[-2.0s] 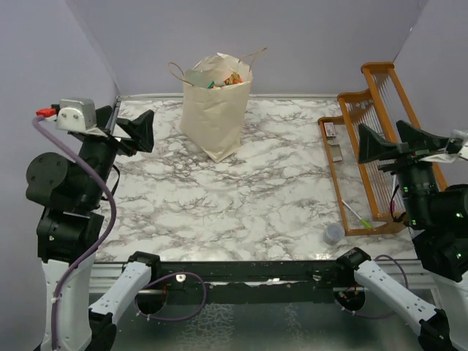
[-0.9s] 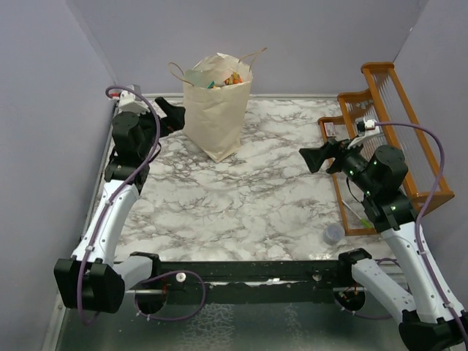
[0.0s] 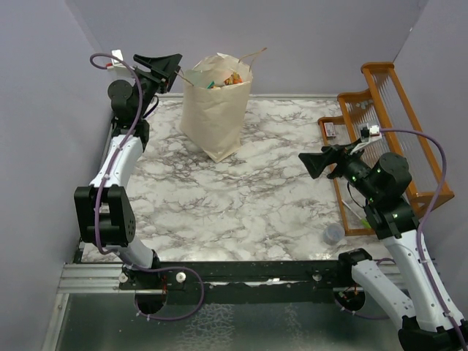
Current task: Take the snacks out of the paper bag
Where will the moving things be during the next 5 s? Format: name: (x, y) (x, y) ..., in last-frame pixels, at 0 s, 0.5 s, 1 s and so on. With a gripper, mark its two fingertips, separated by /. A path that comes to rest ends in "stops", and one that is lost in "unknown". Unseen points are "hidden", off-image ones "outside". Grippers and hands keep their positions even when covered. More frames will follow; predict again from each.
paper bag: (216, 108) (216, 108) (215, 108) (202, 119) (194, 131) (189, 144) (189, 146) (189, 146) (185, 153) (179, 154) (183, 167)
orange snack packet: (233, 81) (233, 81) (232, 81) (214, 89) (200, 101) (193, 113) (194, 116) (194, 116) (208, 130) (202, 159) (212, 184)
teal Fox's candy packet: (211, 88) (211, 88) (211, 88) (193, 101) (180, 121) (172, 138) (170, 140) (170, 140) (177, 140) (176, 140) (188, 148)
yellow M&M's packet: hidden hidden hidden (200, 101) (191, 114) (184, 127) (184, 129) (184, 129) (191, 135) (192, 150) (205, 166)
light green snack packet: hidden hidden hidden hidden hidden (182, 136) (183, 137) (183, 137) hidden (172, 148) (184, 162)
robot's left gripper: (177, 63)/(178, 54) (180, 62)/(179, 55) (171, 58)/(171, 58) (167, 73)/(167, 73) (167, 123)/(167, 123) (161, 148)/(161, 148) (154, 156)/(154, 156) (147, 150)/(147, 150) (132, 104)/(132, 104) (145, 71)/(145, 71) (184, 104)/(184, 104)
robot's right gripper: (302, 152)/(322, 146) (302, 152)/(322, 146) (302, 151)/(322, 146) (297, 153)/(316, 147) (278, 156)/(291, 153) (227, 111)/(239, 110) (198, 89)/(211, 89) (197, 83)/(197, 83) (214, 103)/(214, 103) (208, 164)/(208, 164) (223, 180)/(224, 180)

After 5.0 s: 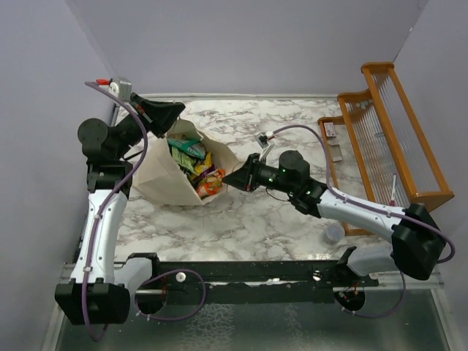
paper bag: (183, 167) (194, 178) (195, 178) (194, 178) (193, 177) (194, 176) stops
orange snack packet: (211, 184) (222, 195) (223, 196) (223, 195) (222, 194) (219, 183) (240, 157) (287, 156) (291, 140) (289, 124) (288, 117)
teal Fox's candy packet: (187, 148) (203, 157) (205, 159) (205, 159) (203, 157) (202, 155) (200, 154) stops
yellow M&M's packet: (204, 165) (214, 175) (216, 176) (216, 175) (215, 174) (213, 173) stops
light green snack packet: (184, 161) (201, 175) (203, 176) (201, 175) (199, 173) (198, 171) hidden hidden hidden hidden hidden
robot's left gripper: (183, 102)/(183, 102) (189, 113)/(189, 113) (185, 114)/(185, 114) (180, 114)/(180, 114) (176, 114)/(176, 114) (173, 116)/(173, 116) (167, 114)/(167, 114) stops
robot's right gripper: (222, 179)/(223, 179) (244, 194)/(257, 188) (249, 189)/(262, 175) (227, 199)/(232, 179) (225, 199)/(227, 192) (227, 178)/(227, 178) (251, 151)/(251, 151) (301, 162)/(301, 162) (301, 141)/(301, 141) (286, 111)/(293, 112) (266, 141)/(284, 141)

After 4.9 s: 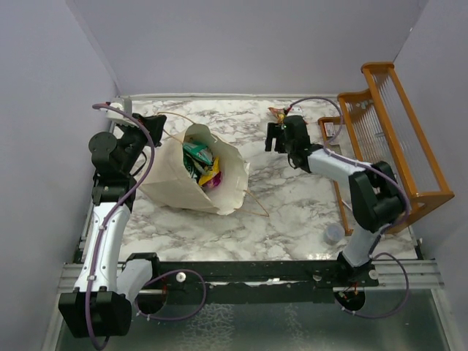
teal Fox's candy packet: (198, 154) (201, 155) (204, 157) (204, 157) (203, 156) (210, 155) (221, 158) (236, 158) (279, 148) (309, 146) (304, 148)
yellow M&M's packet: (210, 173) (211, 174) (213, 175) (212, 177) (211, 177) (218, 182) (221, 189) (222, 192) stops
robot's left gripper: (163, 114)/(163, 114) (169, 116)/(169, 116) (173, 120)/(173, 120) (173, 120)/(173, 120) (173, 120)/(173, 120) (171, 120)/(171, 120) (168, 121)/(168, 121) stops
robot's right gripper: (267, 141)/(286, 142) (267, 181)/(283, 175) (234, 186)/(241, 166) (211, 172)/(215, 159) (201, 161)/(202, 159) (212, 157)/(212, 157) (224, 155)/(224, 155) (236, 145)/(236, 145) (285, 132)/(285, 132) (304, 129)/(304, 129) (304, 122)/(304, 122)

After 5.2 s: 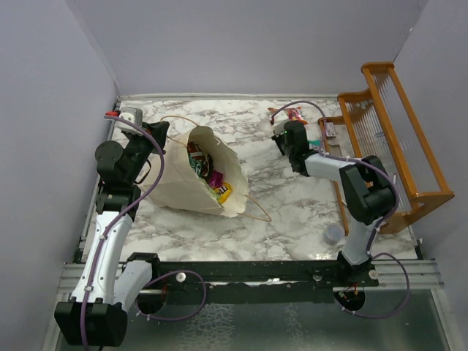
yellow M&M's packet: (222, 192) (224, 194) (225, 195) (226, 196) (227, 196) hidden (222, 190) (215, 179) (208, 168) (217, 164) (247, 162)
robot's left gripper: (166, 121)/(166, 121) (172, 123)/(172, 123) (180, 133)/(180, 133) (181, 138)/(181, 138) (180, 137)/(180, 137) (180, 137)/(180, 137) (180, 137)/(180, 137) (179, 137)/(179, 137) (177, 136)/(177, 136) (169, 133)/(169, 133) (165, 132)/(165, 132)
robot's right gripper: (284, 139)/(284, 139) (273, 153)/(287, 147) (264, 172)/(277, 160) (237, 212)/(237, 190) (235, 206)/(231, 190) (227, 200)/(224, 190) (229, 190)/(229, 190) (238, 189)/(238, 189) (215, 164)/(215, 164) (228, 162)/(228, 162) (263, 160)/(263, 160)

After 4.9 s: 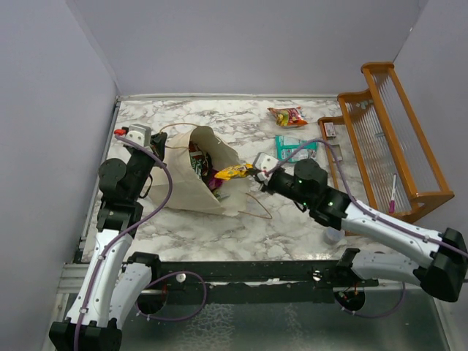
paper bag: (198, 174) (198, 174) (198, 174) (199, 176) (202, 181) (202, 184) (199, 186) stops
yellow M&M's packet: (234, 172) (287, 135) hidden (297, 173) stops
light green snack packet: (219, 195) (219, 195) (219, 195) (219, 196) (217, 202) (214, 206) (208, 212) (204, 216) stops
robot's left gripper: (164, 132)/(164, 132) (165, 132)/(165, 132) (165, 132)/(165, 132) (170, 138)/(170, 138) (180, 167)/(180, 167) (179, 170)/(179, 170) (177, 174)/(177, 174) stops
robot's right gripper: (248, 169)/(248, 169) (298, 145)/(298, 145) (303, 175)/(303, 175) (293, 174)/(309, 172) (263, 187)/(274, 174) (231, 225)/(232, 217) (213, 216)/(214, 211) (204, 223)/(206, 216) (208, 224)/(208, 213) (206, 219)/(206, 216) (213, 221)/(213, 221)

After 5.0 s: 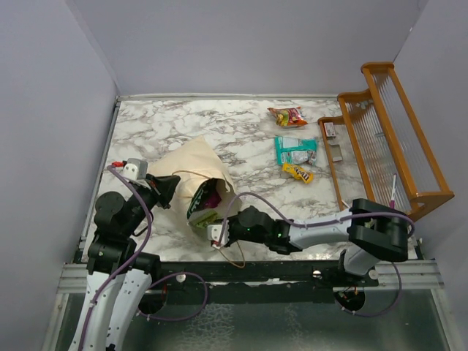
yellow M&M's packet: (298, 173) (298, 173) (298, 173) hidden hidden hidden (312, 174) stops
light green snack packet: (205, 219) (224, 224) (269, 170) hidden hidden hidden (314, 203) stops
robot's right gripper: (214, 222)/(214, 222) (239, 224)/(239, 224) (279, 179)/(279, 179) (287, 162)/(287, 162) (312, 185)/(312, 185) (306, 187)/(308, 188) (286, 179)/(305, 182) (248, 218)/(254, 198) (219, 243)/(215, 217) (201, 209)/(195, 194) (181, 194)/(177, 187)

